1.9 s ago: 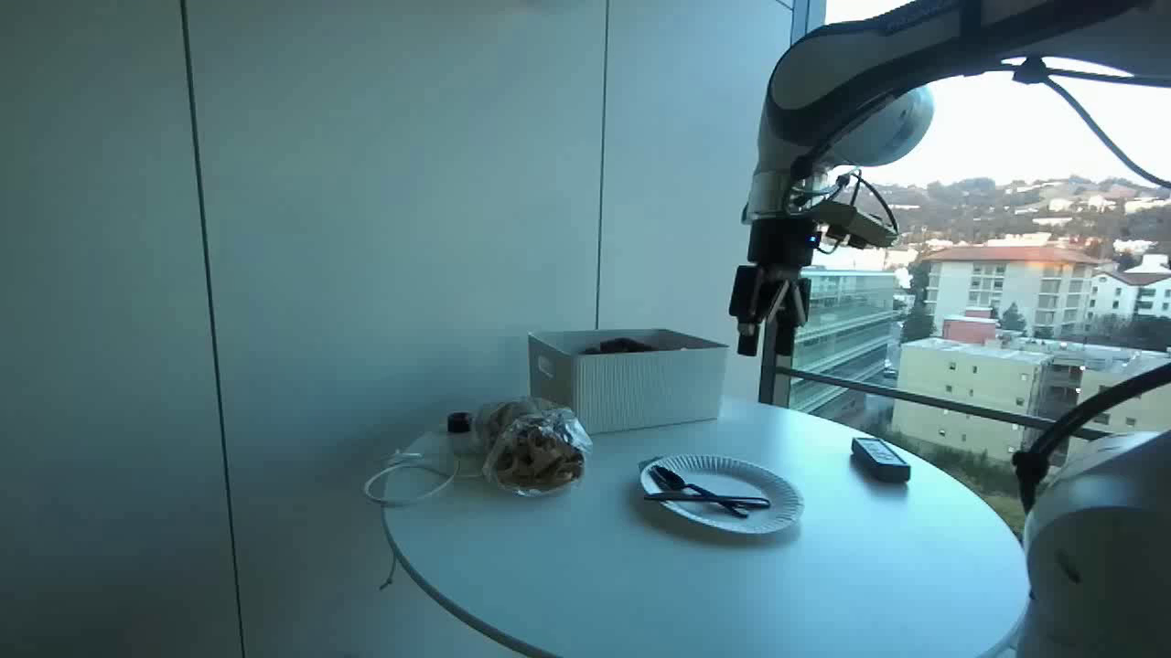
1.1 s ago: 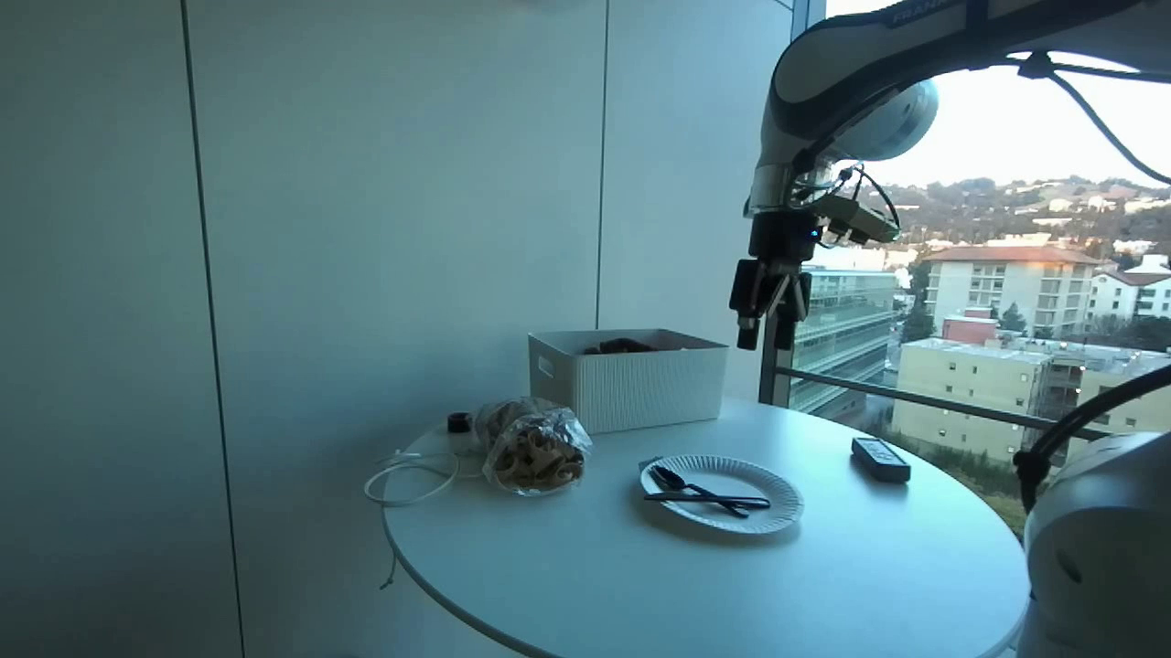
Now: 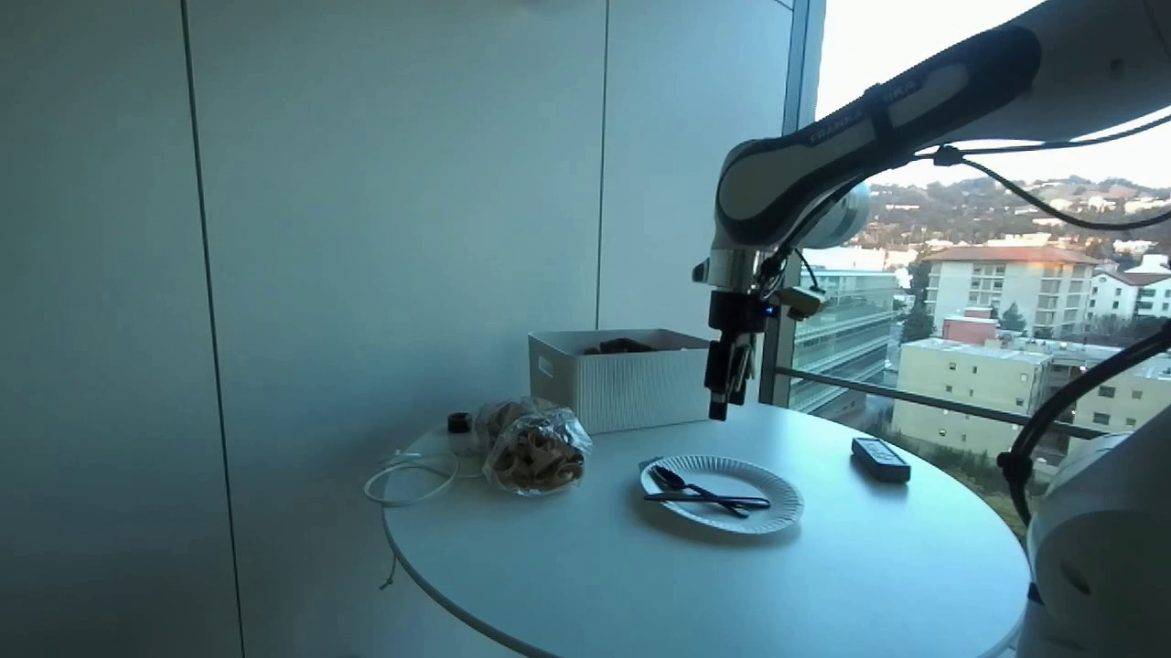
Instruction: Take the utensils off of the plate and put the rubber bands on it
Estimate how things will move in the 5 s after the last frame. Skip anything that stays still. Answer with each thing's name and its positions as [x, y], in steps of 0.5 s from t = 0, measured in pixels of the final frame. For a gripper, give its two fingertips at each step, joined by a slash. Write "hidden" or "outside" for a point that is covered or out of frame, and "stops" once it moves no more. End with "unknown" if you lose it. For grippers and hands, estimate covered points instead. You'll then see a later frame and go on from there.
black plastic spoon: [693, 488] [693, 488] [693, 488] [693, 488] [693, 488] [693, 488] [700, 490] [718, 457] [703, 435] [693, 417] [732, 407]
black plastic knife: [708, 499] [708, 499] [708, 499] [708, 499] [708, 499] [708, 499] [719, 494] [739, 459] [725, 437] [708, 422] [742, 411]
gripper: [735, 405]/[719, 420] [735, 441]/[721, 458] [738, 459]/[736, 482] [712, 464]/[709, 488] [714, 480]/[708, 502] [715, 494]/[711, 508] [720, 498]/[719, 502] [742, 462]/[741, 465] [726, 444]/[725, 445] [706, 426]/[702, 427] [741, 414]/[735, 415]

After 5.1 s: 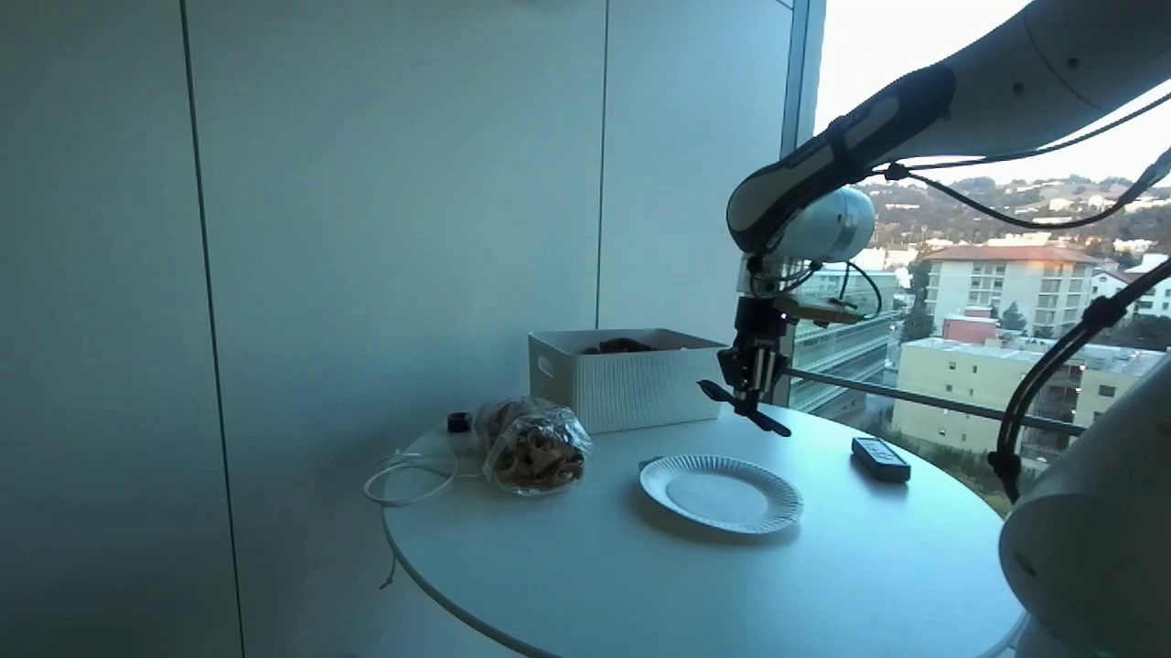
black plastic spoon: [739, 406] [767, 435] [771, 448] [771, 454] stops
black plastic knife: [748, 409] [769, 437] [772, 450] [769, 457] [764, 459] stops
gripper: [750, 415]/[744, 415] [775, 439]/[768, 439] [773, 460]/[766, 460] [784, 458]/[760, 457] [798, 405]/[759, 405] [745, 410]/[720, 417] [718, 423]/[702, 436] [713, 452]/[699, 467] [639, 533]/[636, 569] [589, 515]/[576, 562] [579, 510]/[565, 558]

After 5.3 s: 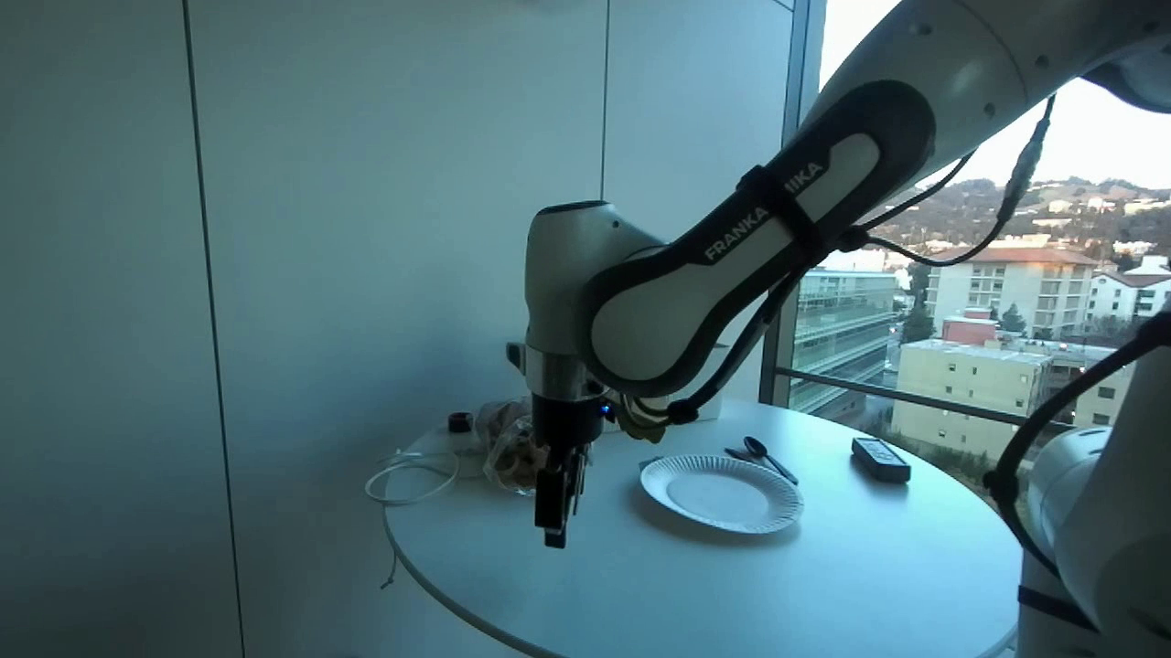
bunch of tan rubber bands: hidden hidden [543, 461] [543, 461] [543, 462] [542, 466] [548, 465] [558, 467] [570, 476] [608, 457] [657, 427]
single tan rubber band: hidden hidden hidden hidden hidden hidden hidden hidden [582, 486] [599, 496] [621, 508]
gripper: [572, 490]/[555, 540] [564, 470]/[542, 514] [557, 481]/[532, 522] [534, 469]/[504, 510] [547, 430]/[511, 461] [559, 449]/[523, 477] [569, 438]/[536, 471] [567, 461]/[548, 480] [563, 483]/[561, 486] [604, 452]/[602, 456] [661, 425]/[659, 428]

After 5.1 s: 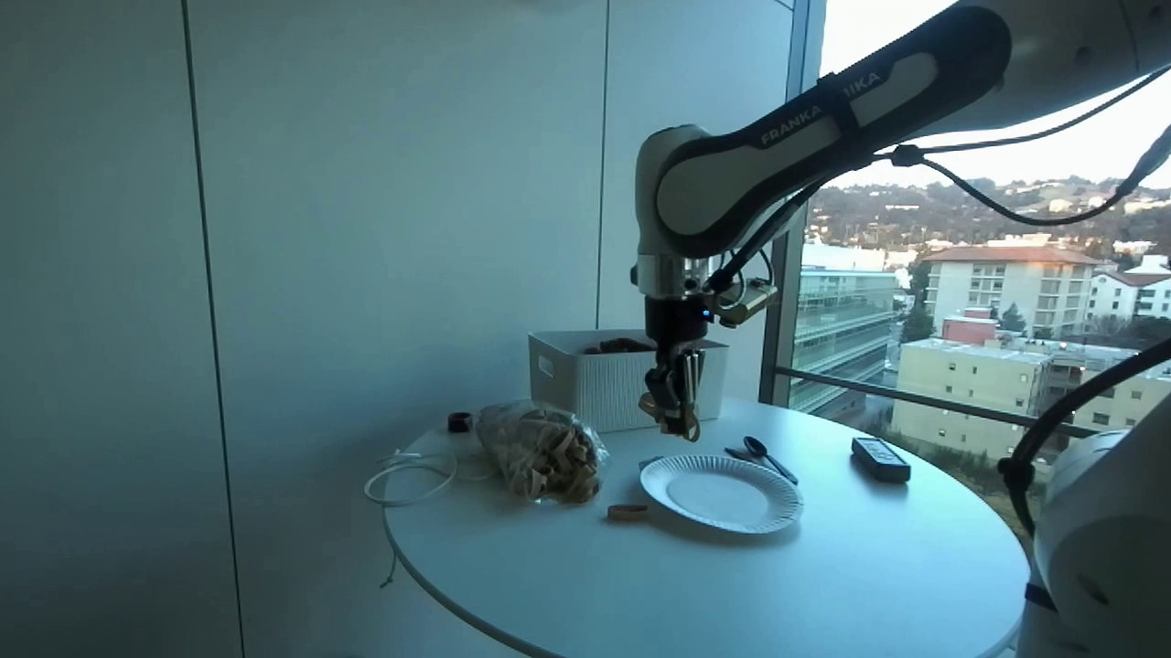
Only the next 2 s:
bunch of tan rubber bands: [670, 419] [717, 454] [717, 484] [719, 495] [719, 495]
gripper: [681, 428]/[678, 431] [728, 461]/[725, 463] [731, 486]/[720, 493] [738, 470]/[707, 486] [765, 450]/[731, 468]

